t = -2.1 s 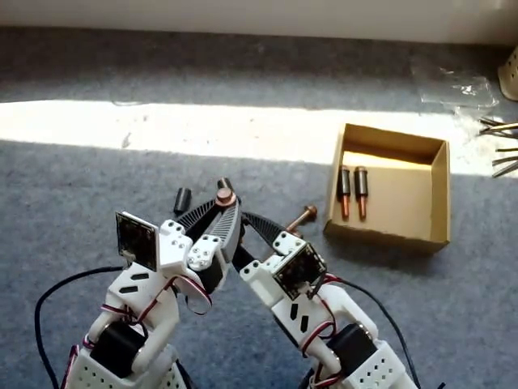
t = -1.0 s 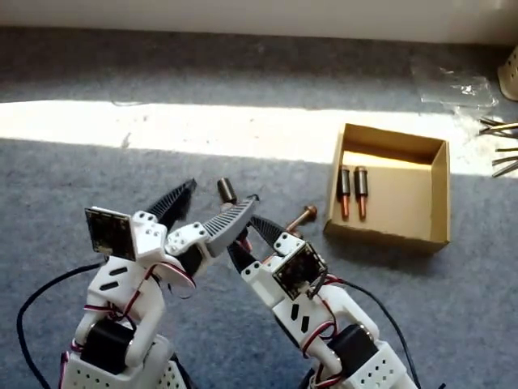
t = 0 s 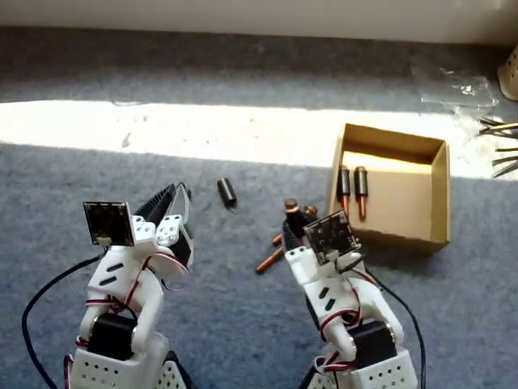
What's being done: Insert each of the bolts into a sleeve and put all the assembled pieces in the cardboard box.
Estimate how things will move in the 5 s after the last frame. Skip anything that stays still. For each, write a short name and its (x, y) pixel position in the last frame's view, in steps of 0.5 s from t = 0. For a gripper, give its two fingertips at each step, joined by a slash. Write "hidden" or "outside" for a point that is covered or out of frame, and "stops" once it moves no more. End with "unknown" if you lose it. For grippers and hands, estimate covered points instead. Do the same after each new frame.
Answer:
copper bolt: (298, 224) (342, 255) (323, 285) (323, 285) hidden hidden hidden hidden hidden hidden hidden
black sleeve: (296, 221) (342, 259) (327, 287) hidden hidden hidden hidden hidden hidden hidden hidden
right gripper: (286, 221)/(302, 213) (363, 195)/(383, 193) (359, 185)/(373, 183) (312, 248)/(333, 235) (315, 283)/(335, 263) (316, 293)/(336, 271) (316, 293)/(334, 272) (318, 295)/(333, 276) (322, 294)/(333, 280) (321, 289)/(332, 276) (319, 262)/(332, 250)

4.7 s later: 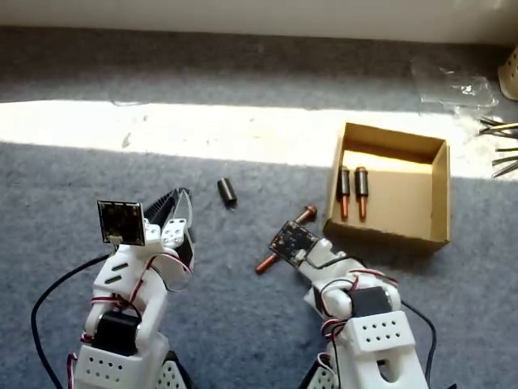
left gripper: (176, 189)/(185, 189) (168, 184)/(176, 183) (168, 184)/(176, 183) (167, 183)/(175, 183) (167, 183)/(175, 182) (159, 183)/(167, 182) (126, 184)/(133, 183) (104, 199)/(112, 196) (88, 208)/(96, 204) (82, 209)/(90, 205) (80, 211)/(88, 207)
right gripper: (319, 279)/(330, 266) (320, 250)/(333, 239) (340, 227)/(354, 219) (360, 204)/(376, 198) (365, 186)/(383, 181) (336, 184)/(356, 175) (275, 205)/(292, 192) (251, 206)/(268, 193) (231, 203)/(250, 190) (219, 195)/(239, 183) (215, 195)/(236, 183)

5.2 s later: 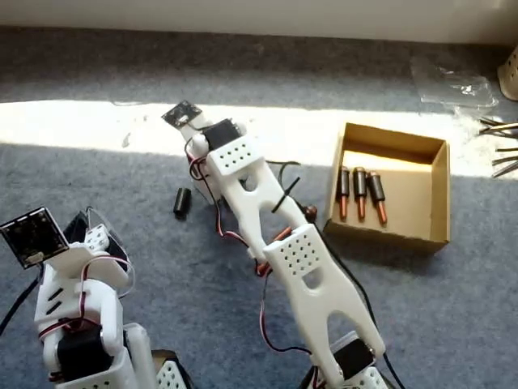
black sleeve: hidden hidden hidden hidden hidden hidden hidden (309, 192) (312, 215) (316, 237) (327, 233)
left gripper: (81, 211)/(89, 207) (81, 211)/(89, 207) (81, 211)/(89, 207) (82, 210)/(91, 206) (97, 208)/(105, 205) (119, 209)/(126, 206) (139, 211)/(148, 209) (160, 213)/(169, 212) (171, 217)/(180, 218) (183, 221)/(193, 225) (208, 222)/(218, 229)
right gripper: (216, 197)/(236, 186) (219, 196)/(234, 188) (221, 193)/(234, 185) (217, 181)/(230, 173) (210, 149)/(225, 141) (227, 146)/(244, 138) (260, 169)/(278, 160) (292, 192)/(311, 183) (301, 219)/(321, 210) (305, 240)/(325, 232) (316, 235)/(337, 229)

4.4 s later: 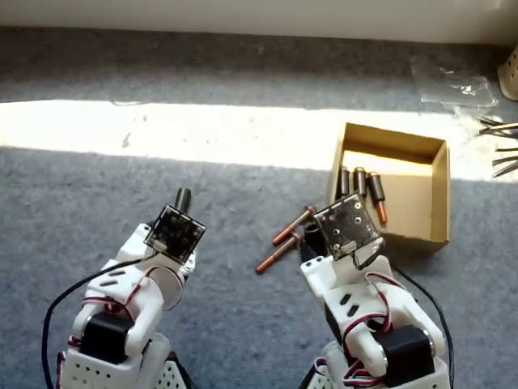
black sleeve: (314, 237) (325, 234) (336, 230) (347, 227) (361, 224) (376, 221) (378, 222) (378, 222) (378, 222) (378, 222) (367, 221)
left gripper: (178, 220)/(188, 224) (203, 222)/(213, 228) (228, 224)/(239, 232) (253, 225)/(264, 237) (267, 233)/(282, 246) (282, 240)/(301, 256) (285, 239)/(299, 255) (287, 238)/(297, 250) (279, 219)/(289, 231) (271, 201)/(281, 211) (253, 173)/(265, 184)
right gripper: (303, 241)/(323, 233) (314, 236)/(334, 229) (324, 230)/(346, 226) (335, 225)/(357, 223) (349, 222)/(372, 221) (363, 218)/(386, 219) (365, 218)/(388, 220) (365, 218)/(388, 220) (365, 218)/(388, 220) (365, 218)/(388, 220) (355, 217)/(378, 218)

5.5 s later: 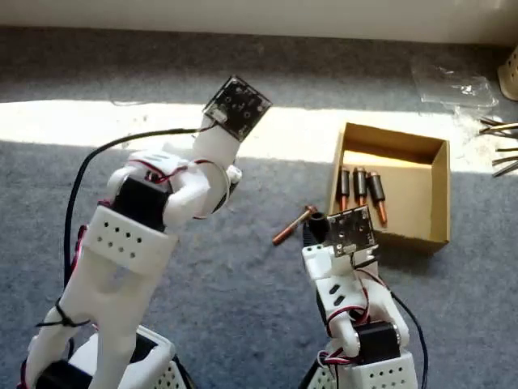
black sleeve: (320, 225) (266, 229) (244, 224) (250, 217) (253, 215) stops
copper bolt: hidden (185, 190) (181, 186) (192, 172) (236, 179) (240, 181) (253, 189) (251, 191) (253, 197) (256, 205) (258, 215)
left gripper: (215, 160)/(230, 169) (180, 166)/(197, 170) (167, 162)/(187, 163) (175, 153)/(197, 152) (219, 161)/(241, 161) (223, 162)/(244, 162) (237, 169)/(260, 171) (233, 170)/(255, 170) (237, 177)/(257, 178) (240, 186)/(261, 187) (244, 190)/(268, 194)
right gripper: (308, 223)/(329, 219) (254, 229)/(272, 216) (232, 223)/(248, 210) (238, 217)/(256, 205) (241, 214)/(261, 203) stops

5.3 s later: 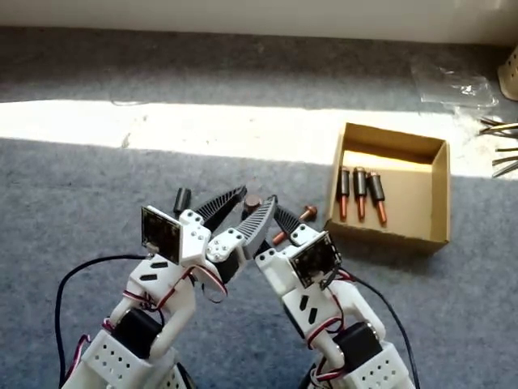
black sleeve: (256, 216) (257, 216) (295, 206) (350, 204) (369, 194) (387, 184) (398, 178) hidden hidden hidden hidden
copper bolt: (258, 220) (260, 220) (297, 211) (351, 210) (370, 202) (388, 194) (399, 189) hidden hidden hidden hidden
left gripper: (245, 187)/(275, 197) (198, 160)/(231, 164) (157, 163)/(163, 164) (122, 182)/(127, 182) (128, 185)/(134, 184) (134, 188)/(140, 187) (138, 190)/(144, 189) (138, 190)/(144, 189) (138, 190)/(144, 189) (121, 197)/(127, 195) (104, 203)/(110, 201)
right gripper: (244, 214)/(264, 203) (245, 213)/(265, 202) (284, 198)/(303, 191) (338, 198)/(360, 194) (358, 191)/(379, 189) (379, 185)/(398, 184) (390, 180)/(409, 180) (387, 179)/(411, 178) (383, 177)/(412, 176) (338, 175)/(364, 171) (293, 172)/(317, 167)

